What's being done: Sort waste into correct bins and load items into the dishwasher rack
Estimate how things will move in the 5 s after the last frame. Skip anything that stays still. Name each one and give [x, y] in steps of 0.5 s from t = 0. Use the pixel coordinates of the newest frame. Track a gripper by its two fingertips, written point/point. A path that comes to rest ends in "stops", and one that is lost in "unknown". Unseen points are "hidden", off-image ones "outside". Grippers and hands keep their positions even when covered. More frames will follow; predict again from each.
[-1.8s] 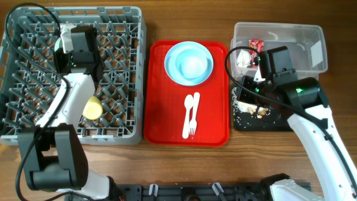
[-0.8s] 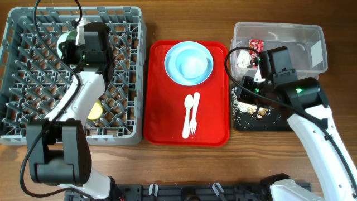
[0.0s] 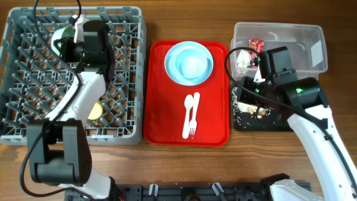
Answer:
pale green bowl: [67, 42] [69, 52] [79, 50] [89, 62] [94, 67] stops
light blue bowl: [191, 63] [191, 63] [191, 63] [191, 63] [191, 63] [191, 63] [191, 63] [190, 62] [184, 57] [164, 41] [139, 38]
robot's left gripper: [55, 43]/[55, 43] [57, 51]/[57, 51] [68, 52]/[70, 53] [74, 52]/[74, 52] [57, 43]/[68, 41] [136, 69]/[158, 73] [188, 41]/[206, 46] [204, 66]/[214, 70] [202, 65]/[202, 65] [165, 33]/[165, 33] [122, 29]/[123, 29]
robot's right gripper: [238, 91]/[248, 94] [238, 91]/[248, 94] [238, 91]/[248, 93] [238, 91]/[248, 93] [238, 91]/[248, 94] [258, 97]/[269, 102] [265, 99]/[276, 105] stops

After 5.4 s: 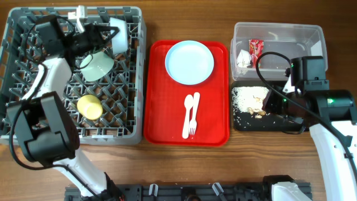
light blue bowl: [119, 35] [111, 43] [105, 49] stops
white plastic spoon: [187, 116] [187, 116] [187, 116] [187, 116] [187, 116] [187, 116] [182, 116] [181, 113] [156, 97] [139, 85] [133, 79]
robot's left gripper: [118, 30]/[118, 30] [88, 43]/[90, 33] [60, 51]/[65, 32] [129, 80]/[156, 71] [173, 105]/[197, 106] [175, 110]/[190, 111] [176, 112]/[185, 112] [183, 109]/[183, 109] [162, 90]/[162, 90] [123, 82]/[123, 82] [118, 84]/[133, 83]

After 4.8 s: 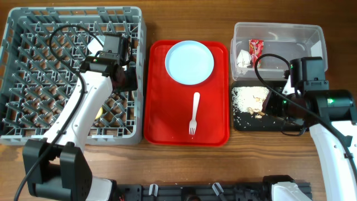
white plastic fork: [194, 114] [194, 114] [194, 114] [193, 113] [193, 113] [192, 112] [188, 113] [181, 118] [180, 118] [180, 118] [174, 114]
robot's left gripper: [119, 85]/[131, 83] [126, 80]/[139, 79] [177, 92]/[193, 96] [189, 122]/[203, 125] [187, 125]/[197, 127] [189, 125]/[196, 126] [178, 110]/[185, 111] [130, 82]/[136, 81] [163, 114]/[175, 114] [175, 120]/[183, 120] [179, 119]/[180, 119]

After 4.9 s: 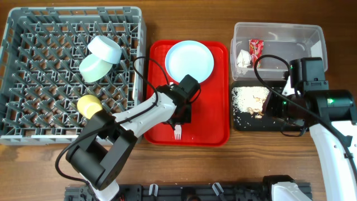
white plastic fork: [180, 118] [157, 103] [134, 87] [128, 83] stops
light blue plate: [189, 63] [189, 63] [189, 63] [189, 63] [189, 63] [189, 63] [179, 68] [174, 71] [178, 68] [148, 48] [136, 50]
robot's left gripper: [178, 120]/[179, 120] [172, 106]/[173, 106] [123, 79]/[124, 79] [122, 79]/[131, 78] [158, 48]/[173, 51] [193, 66]/[210, 73] [192, 86]/[195, 87] [195, 87]/[195, 88] [201, 78]/[201, 78] [159, 38]/[159, 38] [142, 43]/[142, 43]

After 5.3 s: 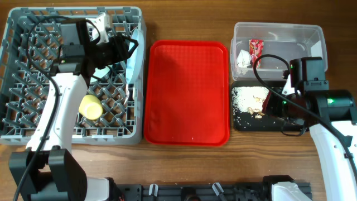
light blue plate: [134, 56] [135, 57] [134, 64] stops
robot's left gripper: [129, 46]/[137, 43] [108, 53]/[117, 49] [92, 104]/[107, 96] [78, 123]/[109, 114] [76, 129]/[109, 120] [76, 129]/[109, 120] [77, 129]/[109, 121] [77, 129]/[109, 121] [77, 129]/[109, 121] [84, 120]/[115, 115] [100, 105]/[128, 106]
robot's right gripper: [264, 105]/[277, 109] [264, 102]/[277, 107] [248, 86]/[259, 87] [256, 104]/[286, 106] [256, 104]/[286, 107] [263, 92]/[296, 92] [256, 100]/[286, 96] [248, 104]/[276, 101] stops

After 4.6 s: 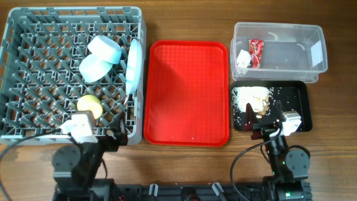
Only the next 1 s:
robot's left gripper: [91, 114]/[121, 112] [101, 105]/[128, 107] [101, 105]/[128, 107]

